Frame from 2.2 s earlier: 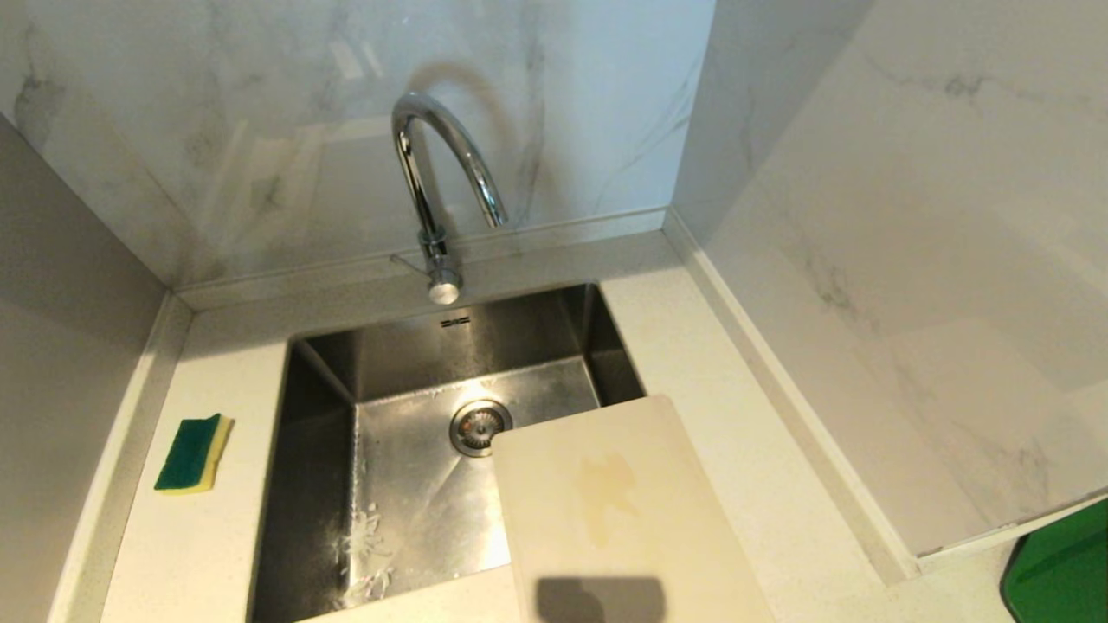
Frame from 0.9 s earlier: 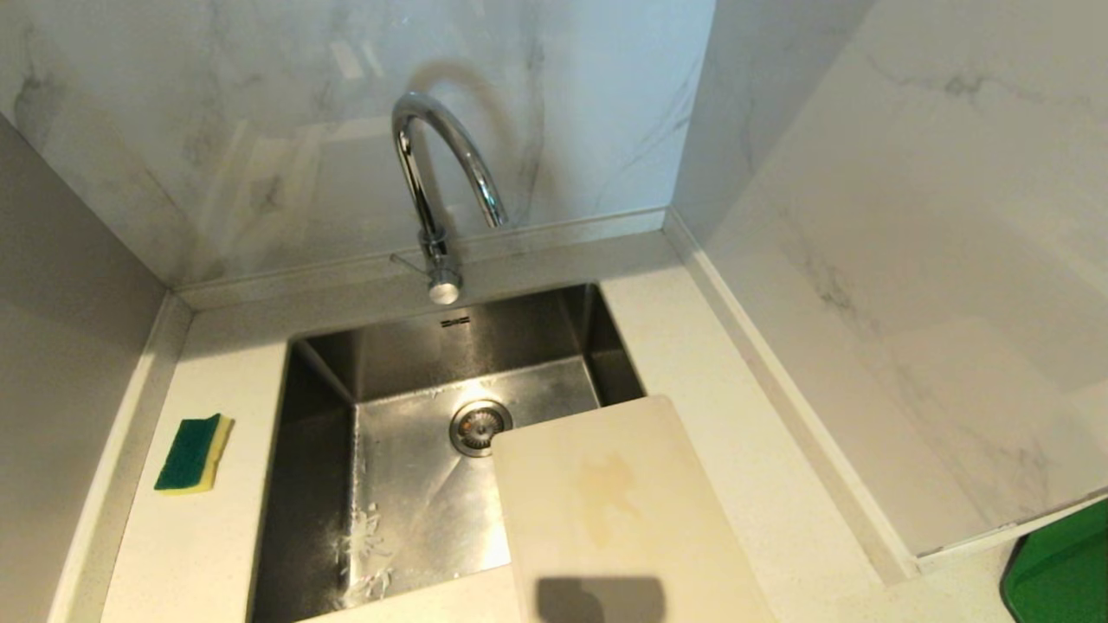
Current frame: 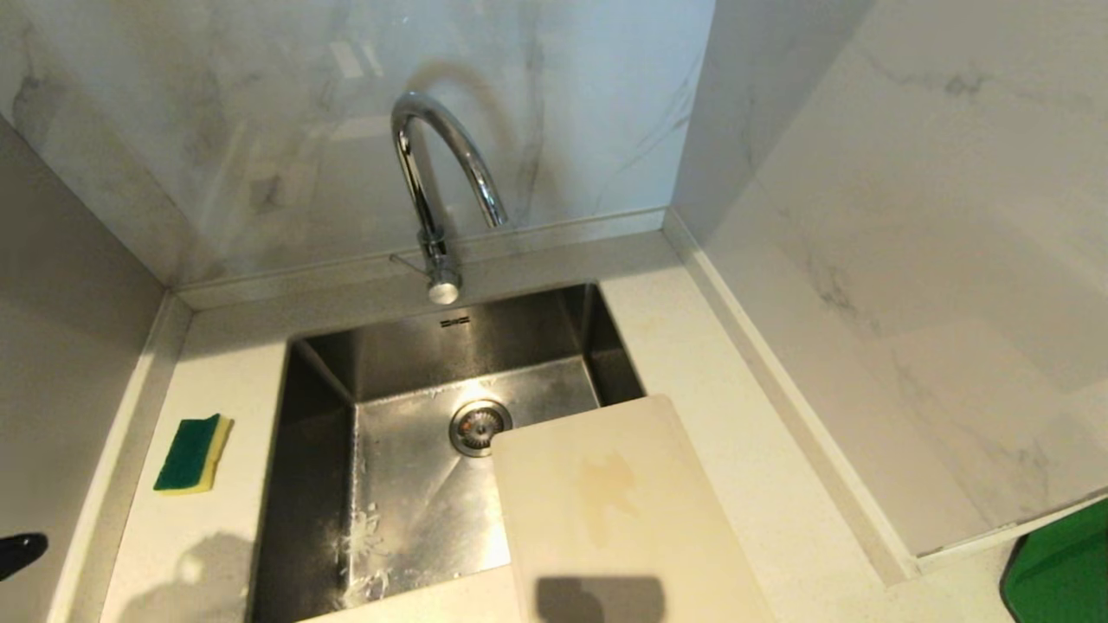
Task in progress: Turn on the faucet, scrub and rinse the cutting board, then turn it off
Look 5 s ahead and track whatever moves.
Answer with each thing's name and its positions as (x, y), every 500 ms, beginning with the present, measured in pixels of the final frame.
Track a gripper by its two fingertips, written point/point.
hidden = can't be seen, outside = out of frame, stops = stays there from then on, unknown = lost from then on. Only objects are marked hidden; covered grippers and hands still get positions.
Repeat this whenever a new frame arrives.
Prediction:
robot's left gripper: (48, 548)/(49, 549) (200, 351)/(201, 351) (308, 274)/(309, 273) (346, 233)/(347, 233) (394, 256)/(395, 255) (395, 260)/(396, 260) (383, 233)/(384, 233) (385, 227)/(386, 227) (401, 238)/(402, 238) stops

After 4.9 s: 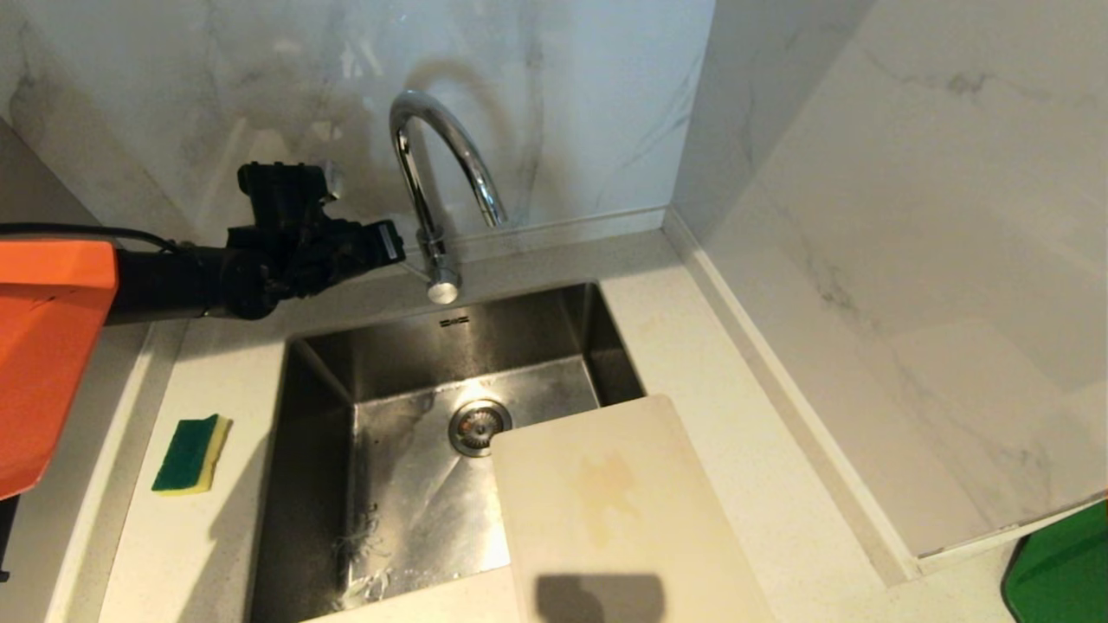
robot's left gripper: (401, 242)/(402, 242) (401, 260)/(402, 259) (406, 273)/(406, 273) (388, 260)/(389, 259) (285, 226)/(287, 226) (167, 356)/(169, 356) (142, 452)/(159, 454) (150, 435)/(222, 435) (156, 435)/(240, 429) (152, 436)/(238, 425) (150, 455)/(236, 440)

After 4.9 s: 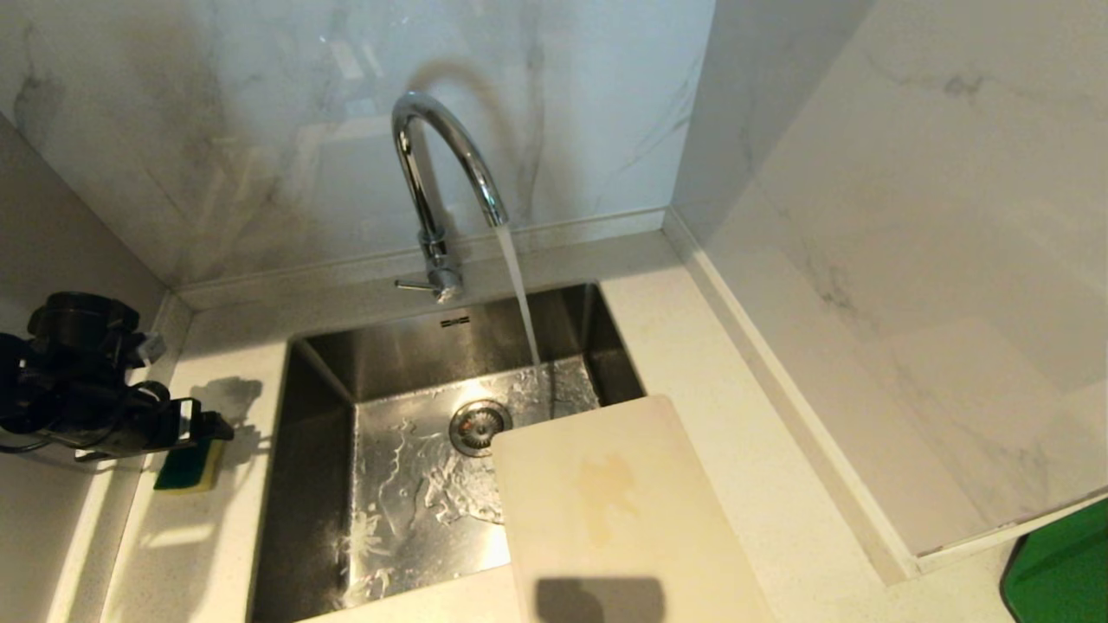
green and yellow sponge: (194, 453) (194, 453) (194, 453) (198, 452) (198, 452) (171, 414) hidden hidden hidden hidden hidden
robot's left gripper: (148, 452)/(235, 438) (163, 464)/(247, 449) (164, 468)/(247, 454) (183, 473)/(228, 466) (203, 470)/(206, 470) (183, 431)/(186, 431) (96, 403)/(99, 403) outside outside outside outside

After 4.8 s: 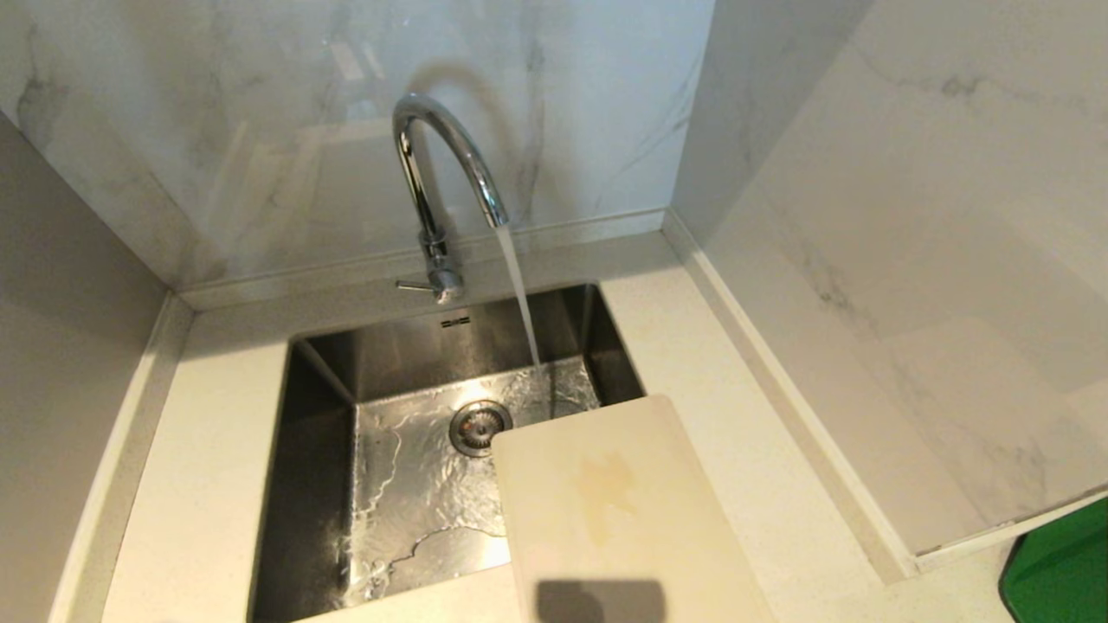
chrome faucet lever: (414, 286) (414, 286) (414, 286) (414, 286) (414, 286) (423, 268) (437, 233) (444, 212) stops
beige cutting board: (627, 547) (627, 547) (627, 547) (627, 547) (627, 547) (631, 528) (635, 481) (635, 448) stops

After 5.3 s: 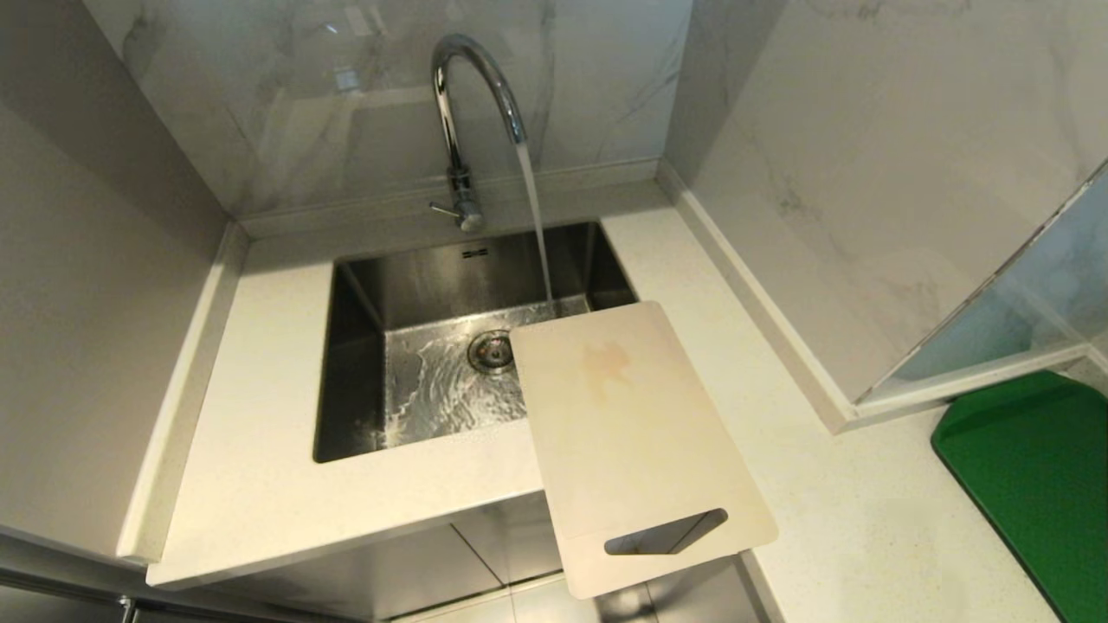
robot's right gripper: outside (1027, 559)/(1030, 562) (821, 545)/(823, 549) (762, 551)/(764, 554) (738, 553)/(739, 556) (702, 546)/(735, 589) (689, 545)/(745, 615) (682, 542)/(745, 621) (678, 543)/outside (671, 542)/(738, 621) (667, 542)/(734, 617)

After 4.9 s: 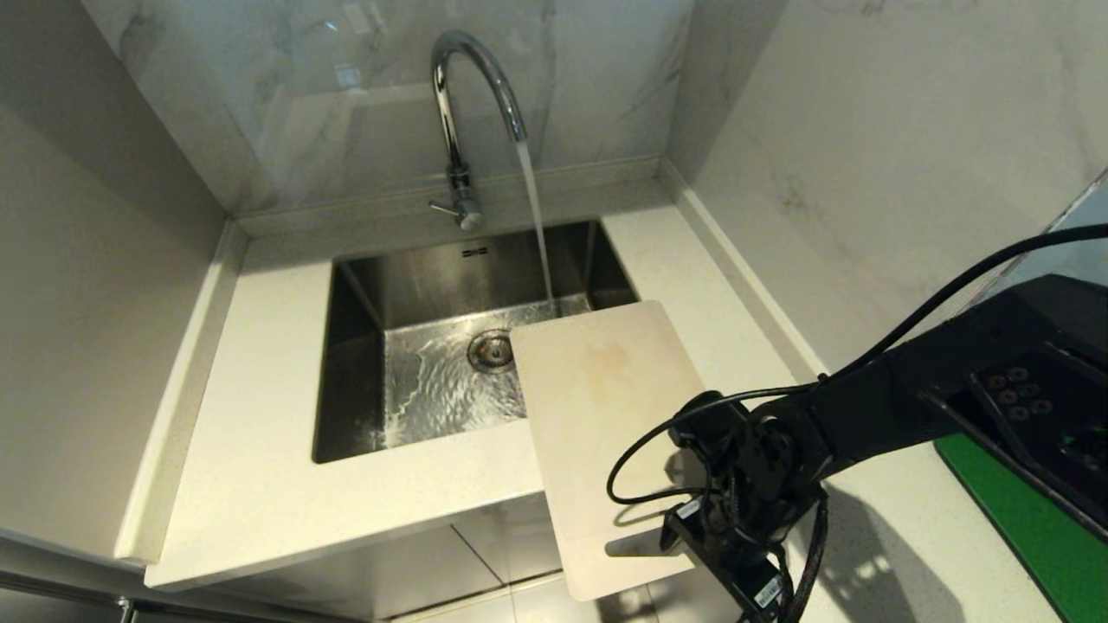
beige cutting board: (635, 441) (632, 449) (628, 457) (627, 464) (636, 465) (657, 458) (681, 434) (709, 366) (735, 306) (748, 279) (770, 256)
robot's right gripper: (668, 543)/(736, 619) (675, 542)/(745, 610) (688, 558)/(734, 602) (702, 569)/(719, 584) (715, 541)/(732, 557) (757, 488)/(776, 502) (782, 441)/(801, 451) (801, 346)/(814, 355) (812, 241)/(824, 249) (808, 214)/(820, 222) (837, 201)/(851, 207)

